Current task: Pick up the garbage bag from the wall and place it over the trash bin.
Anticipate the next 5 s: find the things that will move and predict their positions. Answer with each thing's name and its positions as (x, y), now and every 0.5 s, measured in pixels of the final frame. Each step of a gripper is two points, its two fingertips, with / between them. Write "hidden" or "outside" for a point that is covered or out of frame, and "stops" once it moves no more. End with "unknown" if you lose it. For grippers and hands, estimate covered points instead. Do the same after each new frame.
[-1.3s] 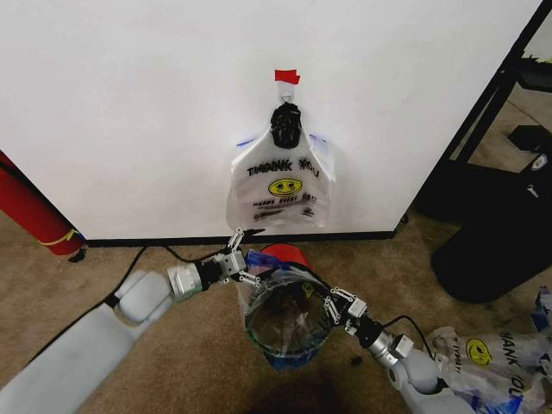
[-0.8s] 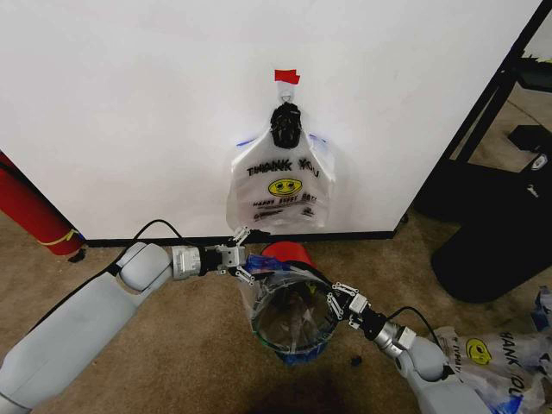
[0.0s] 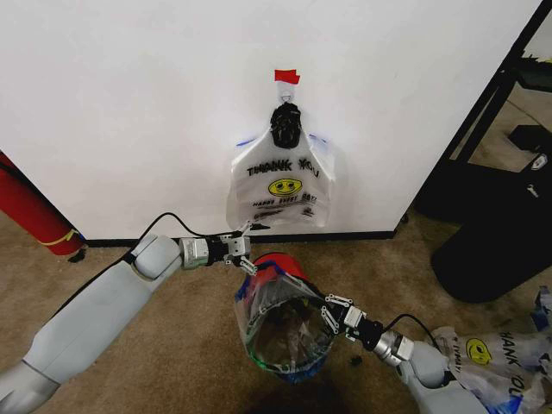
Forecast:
clear plastic garbage bag with blue handles: (285, 322) (294, 301) (305, 281) (322, 270) (319, 268) (318, 267) (317, 265) (314, 264) (310, 264) (306, 270) (304, 280)
red trash bin: (286, 314) (295, 292) (305, 273) (323, 263) (321, 261) (319, 262) (318, 263) (316, 264) (313, 265) (309, 274) (306, 286)
robot's left gripper: (266, 230)/(271, 263) (268, 236)/(271, 272) (256, 214)/(276, 247) (248, 251)/(272, 279) (238, 261)/(264, 282) (241, 265)/(268, 285) (242, 274)/(270, 292) (228, 268)/(255, 283) (237, 278)/(262, 301) (236, 281)/(260, 306) (236, 283)/(261, 306)
robot's right gripper: (304, 294)/(304, 294) (310, 289)/(309, 289) (349, 267)/(348, 267) (362, 268)/(362, 268) (358, 265)/(358, 265) (362, 261)/(362, 261) (357, 264)/(357, 263) (357, 267)/(357, 266) (350, 267)/(350, 267) (341, 277)/(341, 277) (341, 282)/(336, 277)

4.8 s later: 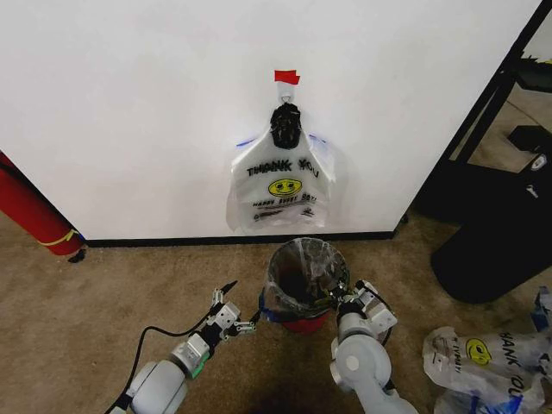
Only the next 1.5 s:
robot's left gripper: (237, 283)/(261, 307) (237, 283)/(262, 307) (225, 243)/(259, 256) (185, 215)/(226, 222)
robot's right gripper: (341, 279)/(340, 278) (346, 292)/(333, 281) (383, 257)/(350, 251) (388, 250)/(348, 258)

